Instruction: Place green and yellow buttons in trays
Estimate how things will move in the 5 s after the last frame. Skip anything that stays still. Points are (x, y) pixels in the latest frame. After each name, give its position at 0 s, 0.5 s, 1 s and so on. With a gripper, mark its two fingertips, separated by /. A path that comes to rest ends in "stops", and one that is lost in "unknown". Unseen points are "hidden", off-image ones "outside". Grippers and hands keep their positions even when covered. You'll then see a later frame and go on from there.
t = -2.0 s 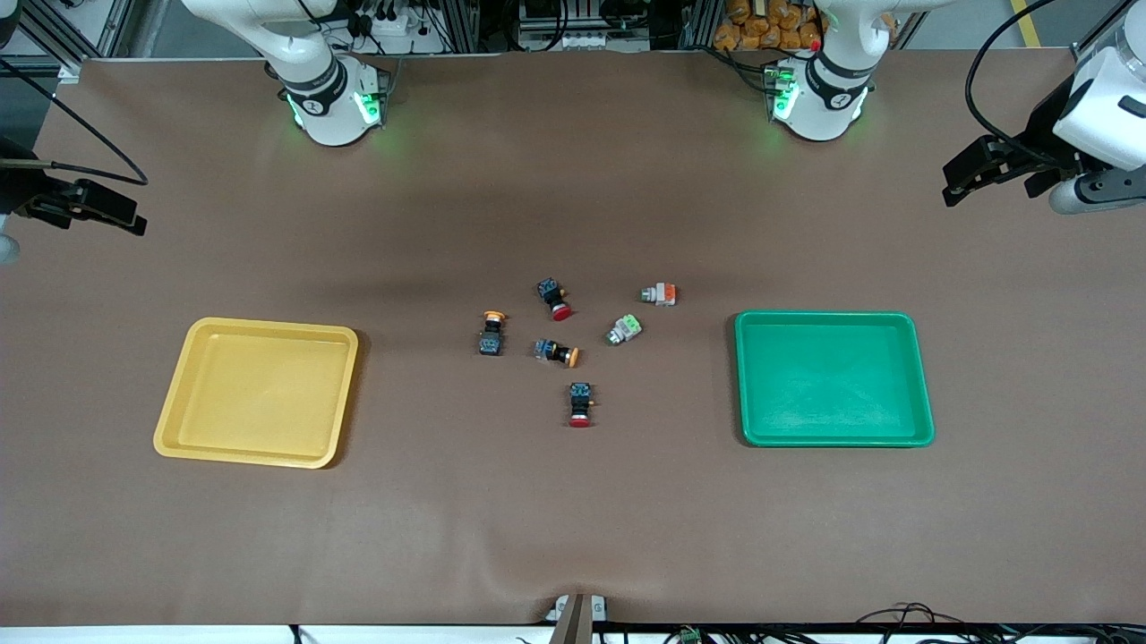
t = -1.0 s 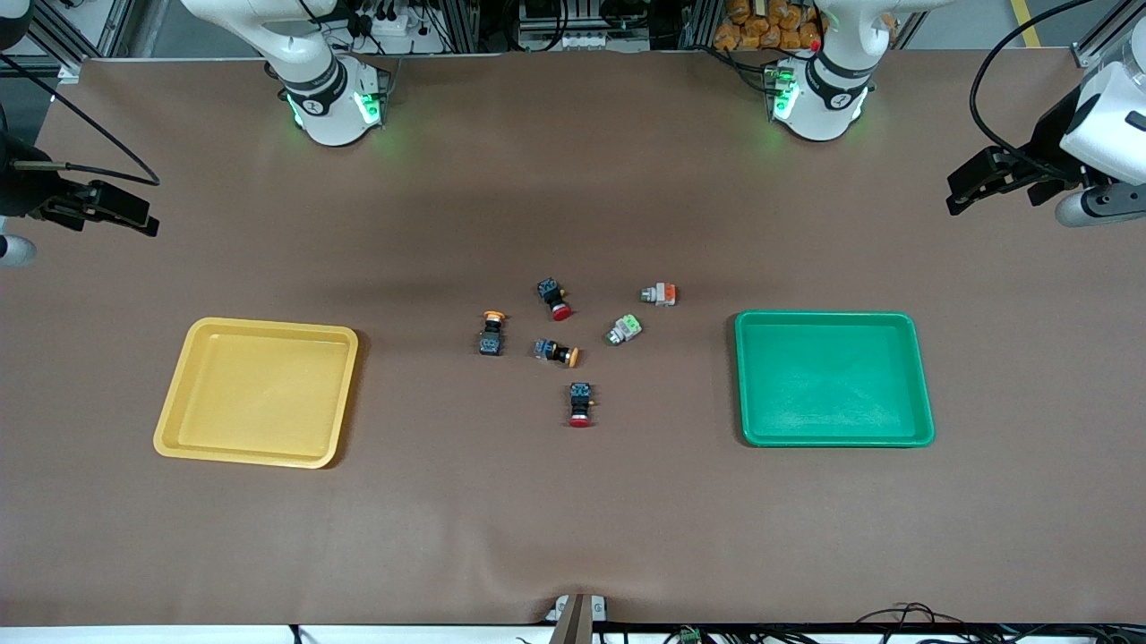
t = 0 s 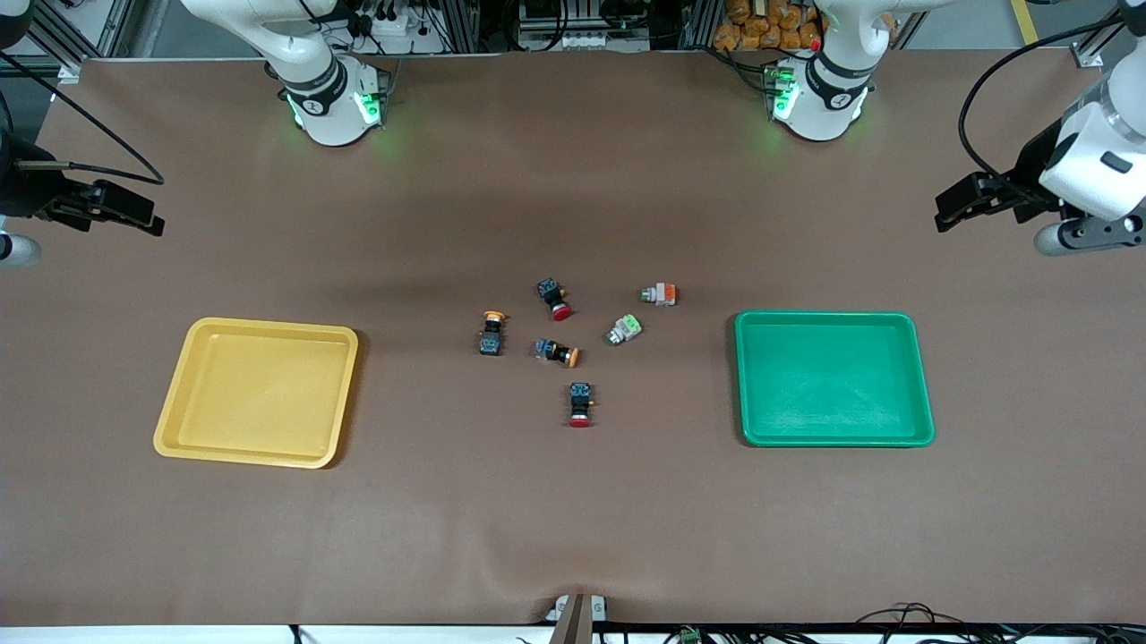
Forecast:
robot's left gripper: (942, 228)/(1014, 218) (904, 251)/(974, 245) (827, 293)/(890, 292) (744, 296)/(803, 290) (694, 303)/(748, 294) (656, 295)/(705, 289) (639, 300)/(685, 295) (637, 302)/(683, 299) (635, 298)/(680, 297) (643, 300)/(674, 300) (648, 307)/(679, 306)
robot's right gripper: (93, 225)/(160, 229) (107, 230)/(172, 234) (162, 245)/(220, 245) (242, 275)/(295, 274) (323, 301)/(371, 301) (415, 313)/(460, 317) (473, 324)/(517, 326) (475, 331)/(519, 332) (476, 329)/(519, 330) (479, 330)/(513, 329) (477, 336)/(497, 336)

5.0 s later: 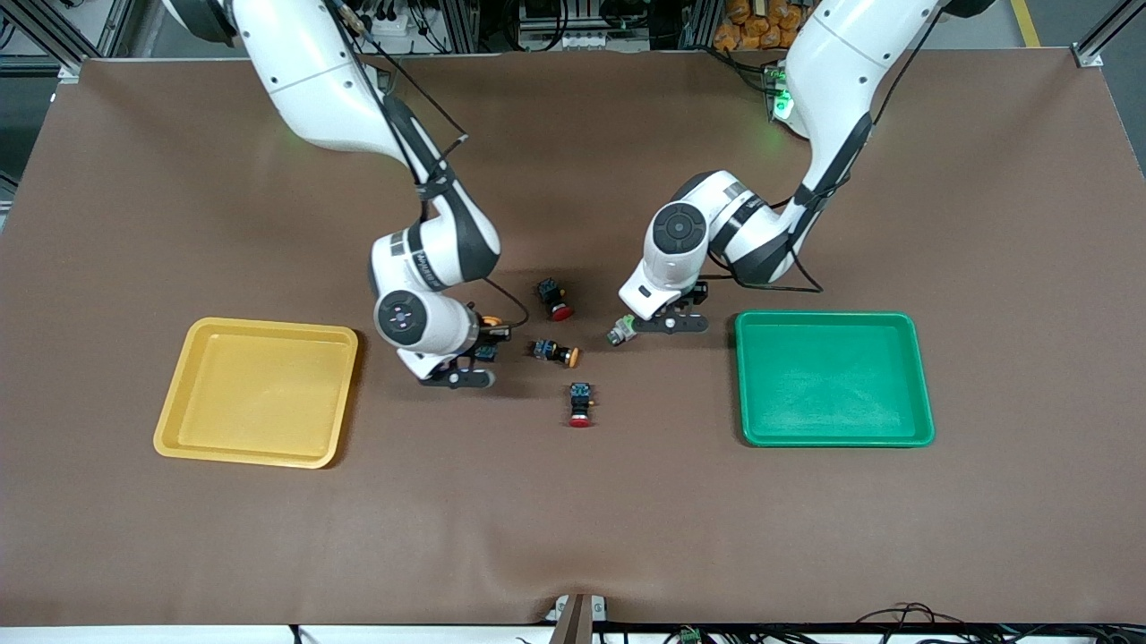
black push button with yellow cap: (487, 338) (366, 353) (251, 368) (254, 395) hidden (263, 390) stops
robot's left gripper: (647, 306)/(678, 305) (701, 324)/(735, 325) (778, 348)/(814, 347) (805, 355)/(841, 352) (823, 367)/(858, 363) (835, 383)/(871, 380) (821, 383)/(872, 383) (728, 357)/(777, 353) (659, 337)/(707, 330) (614, 339)/(654, 319) (599, 331)/(634, 305)
robot's right gripper: (479, 335)/(499, 335) (369, 350)/(390, 350) (240, 363)/(260, 360) (211, 384)/(239, 377) (265, 417)/(313, 391) (408, 407)/(446, 368) (516, 390)/(540, 345) (554, 365)/(571, 323) (551, 371)/(568, 331) (555, 367)/(564, 346) (519, 380)/(527, 366)

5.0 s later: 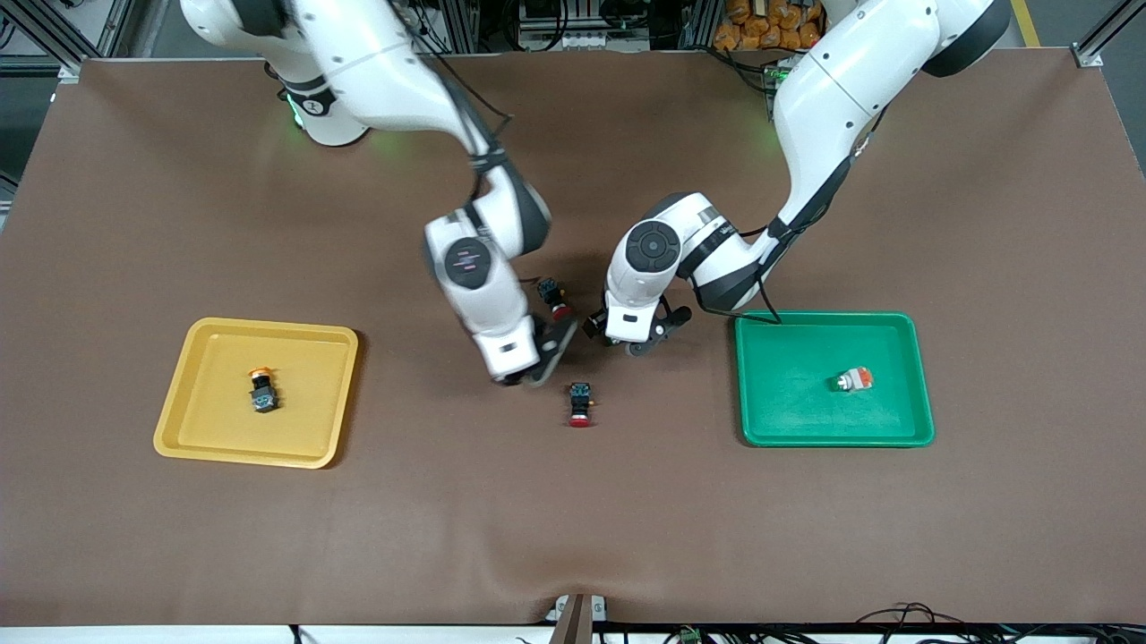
black push button with yellow cap: hidden (369, 394) (321, 405) (291, 414) stops
robot's left gripper: (599, 331)/(634, 305) (608, 343)/(642, 316) (610, 346)/(639, 322) (632, 361)/(657, 343) (737, 383)/(769, 368) (803, 385)/(834, 374) (786, 375)/(821, 365) (798, 379)/(850, 365) (830, 342)/(893, 323) (860, 304)/(932, 293) (932, 240)/(1008, 238)
robot's right gripper: (526, 377)/(534, 363) (374, 401)/(387, 388) (285, 394)/(297, 380) (263, 411)/(285, 364) (210, 385)/(243, 336) (142, 338)/(191, 295) (107, 288)/(169, 265) (84, 244)/(149, 237) (76, 204)/(145, 202) (49, 194)/(120, 202) (53, 194)/(123, 202)

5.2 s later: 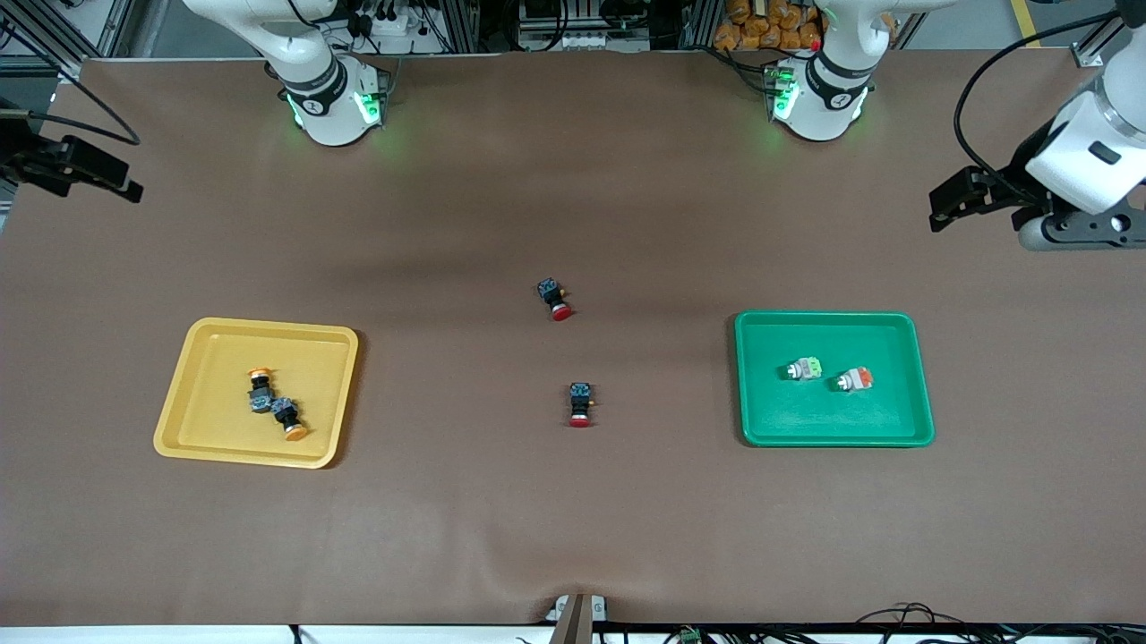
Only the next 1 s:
robot's left gripper: (935, 229)/(1011, 227) (940, 197)/(1017, 194) (950, 185)/(1028, 181)

